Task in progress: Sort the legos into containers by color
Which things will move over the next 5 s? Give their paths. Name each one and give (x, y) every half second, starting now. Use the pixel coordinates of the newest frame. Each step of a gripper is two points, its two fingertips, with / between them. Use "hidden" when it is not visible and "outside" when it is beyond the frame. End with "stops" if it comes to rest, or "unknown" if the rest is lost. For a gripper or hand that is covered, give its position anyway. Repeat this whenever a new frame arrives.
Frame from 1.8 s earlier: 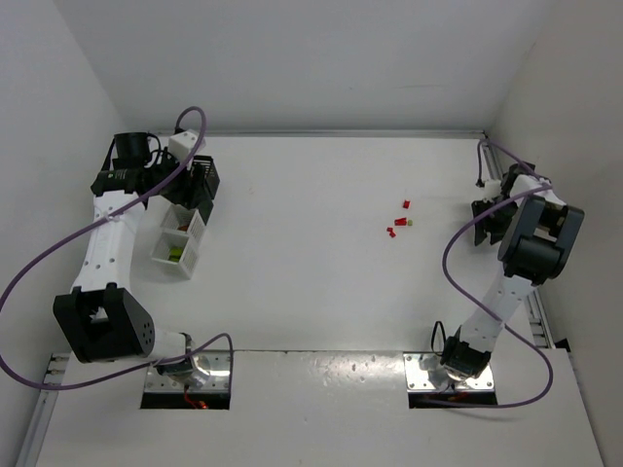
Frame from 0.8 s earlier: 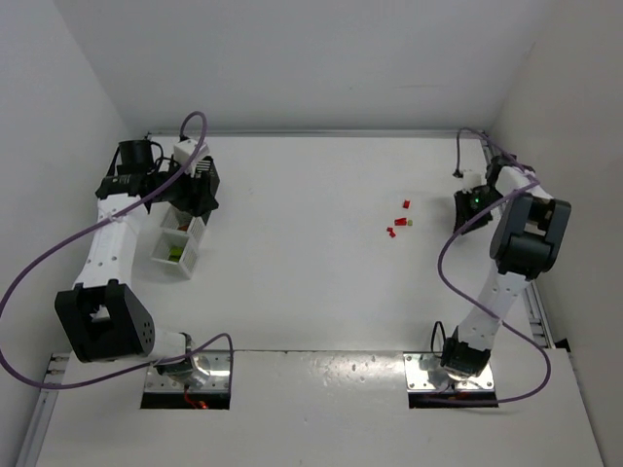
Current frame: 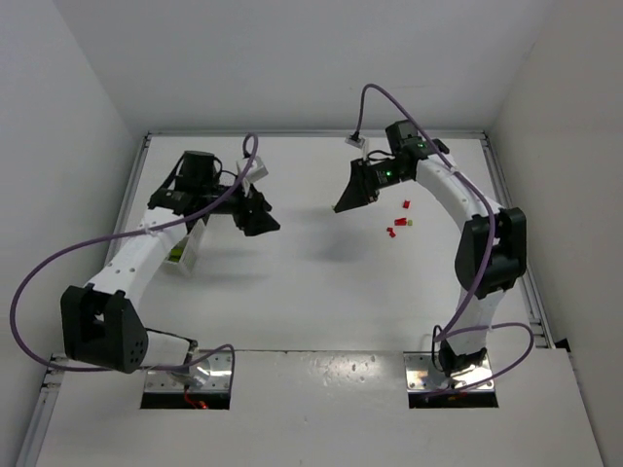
lime green lego brick: (334, 208) (322, 211) (316, 211) (315, 209) (273, 219) (230, 232) (197, 244) (176, 252) stops
robot's left gripper: (272, 209)/(280, 226) (302, 211)/(308, 230) (320, 211)/(323, 227) (319, 212)/(320, 217) (284, 214)/(285, 218) (202, 253)/(205, 256) (168, 252)/(172, 254) (163, 242)/(174, 245) (159, 204)/(174, 209) (181, 171)/(213, 179) (173, 158)/(207, 163)
robot's right gripper: (336, 209)/(337, 208) (324, 214)/(324, 215) (317, 211)/(316, 212) (316, 211)/(315, 213) (332, 209)/(332, 214) (374, 219)/(387, 216) (390, 228)/(403, 224) (391, 228)/(405, 224) (402, 223)/(415, 219) (405, 206)/(417, 203) (401, 209)/(412, 208)

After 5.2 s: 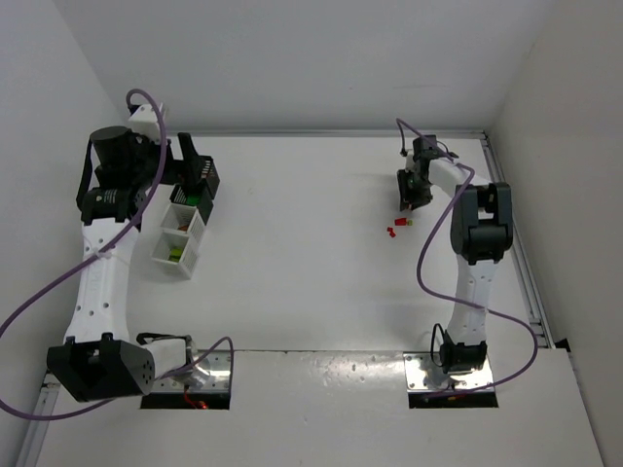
square red lego brick: (406, 203) hidden (350, 210) (319, 220) (305, 224) (300, 228) (292, 220) (284, 212) (213, 166) hidden hidden
robot's left gripper: (170, 157)/(205, 161) (170, 163)/(204, 165) (237, 204)/(254, 213) (277, 219)/(282, 227) (289, 217)/(292, 223) (297, 221)/(298, 228) (300, 225)/(300, 229) (293, 220)/(294, 222) (208, 165)/(211, 166) (189, 161)/(193, 161) (198, 161)/(202, 161)
robot's right gripper: (402, 209)/(412, 208) (405, 204)/(408, 204) (356, 214)/(357, 213) (320, 226)/(319, 224) (306, 229)/(305, 227) (302, 232)/(301, 230) (299, 231)/(298, 229) (302, 235)/(299, 224) (320, 235)/(321, 224) (336, 236)/(342, 224) (362, 239)/(372, 228)

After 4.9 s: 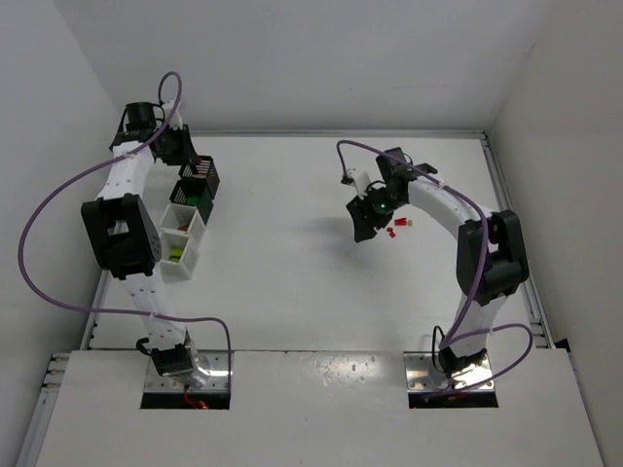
long red lego brick: (400, 222) (400, 222) (400, 222) (400, 222) (400, 222) (388, 222) (360, 221) (332, 221) (312, 217) (303, 215) (302, 218)
robot's left gripper: (196, 160)/(200, 160) (193, 163)/(207, 162) (194, 156)/(209, 156) (200, 156)/(214, 156) (203, 158)/(217, 158) (203, 160)/(217, 160) (212, 167)/(224, 167) (278, 202)/(284, 211) (291, 205)/(297, 217) (296, 207)/(300, 219) (300, 215)/(302, 224)
robot's right gripper: (357, 239)/(366, 228) (389, 231)/(400, 222) (403, 221)/(408, 216) (407, 221)/(411, 206) (405, 226)/(407, 208) (402, 226)/(403, 212) (399, 225)/(400, 222) (335, 226)/(334, 222) (314, 223)/(313, 219) (306, 220)/(305, 217) (301, 223)/(300, 220)

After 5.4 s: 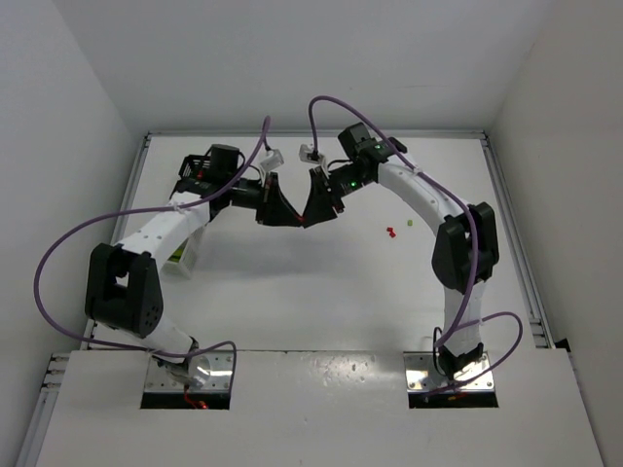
long red lego brick: (302, 220) (246, 166) hidden hidden (197, 175) (197, 175) (197, 175) (197, 175) (197, 175) hidden hidden
tiny red lego: (392, 234) (392, 234) (392, 234) (392, 234) (392, 234) (392, 234) (392, 234) (392, 234) (384, 239) (377, 243) (375, 245)
robot's left gripper: (301, 220)/(302, 223) (247, 171)/(250, 172) (206, 148)/(210, 148) (192, 160)/(203, 160) (193, 160)/(210, 160) (205, 149)/(222, 151) (199, 155)/(217, 156) (199, 156)/(217, 156) (196, 160)/(214, 160) (201, 171)/(217, 172) (216, 194)/(231, 197)
robot's right gripper: (302, 225)/(301, 221) (335, 232)/(338, 220) (364, 221)/(374, 209) (374, 216)/(386, 204) (399, 226)/(412, 216) (412, 225)/(424, 218) (409, 227)/(419, 223) (408, 222)/(413, 220) (392, 233)/(394, 232) (351, 241)/(352, 240) (326, 256)/(333, 249)

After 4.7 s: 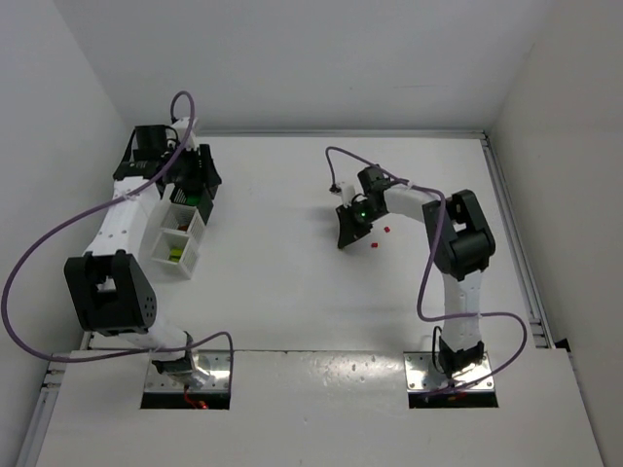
robot's left gripper: (204, 179)/(221, 180) (224, 199)/(236, 205) (273, 225)/(281, 236) (313, 243)/(317, 253) (315, 249)/(317, 258) (324, 247)/(326, 259) (328, 251)/(329, 256) (328, 252)/(328, 254) (282, 190)/(284, 192) (197, 220)/(199, 221) (173, 239)/(176, 240)
robot's right gripper: (340, 247)/(341, 246) (325, 258)/(332, 249) (376, 205)/(387, 198) (417, 222)/(432, 217) (420, 226)/(439, 220) (418, 226)/(440, 220) (418, 226)/(440, 220) (417, 228)/(438, 221) (405, 218)/(426, 211) (386, 218)/(405, 209) (385, 219)/(404, 209)

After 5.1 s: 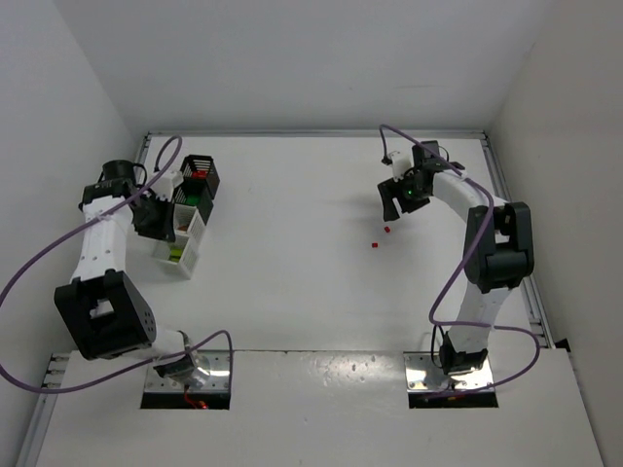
robot's left gripper: (172, 238)/(175, 239) (166, 224)/(183, 228) (294, 222)/(298, 228) (366, 244)/(369, 249) (375, 246)/(377, 252) (377, 244)/(380, 249) (380, 238)/(384, 245) (381, 236)/(385, 243) (385, 237)/(386, 240) (381, 240)/(381, 241) (341, 208)/(342, 209)
robot's right gripper: (385, 219)/(404, 209) (387, 221)/(406, 211) (406, 226)/(431, 219) (433, 237)/(460, 240) (438, 238)/(465, 243) (439, 233)/(466, 239) (439, 233)/(466, 239) (438, 234)/(465, 240) (438, 234)/(464, 239) (437, 233)/(463, 239) (431, 229)/(454, 233)

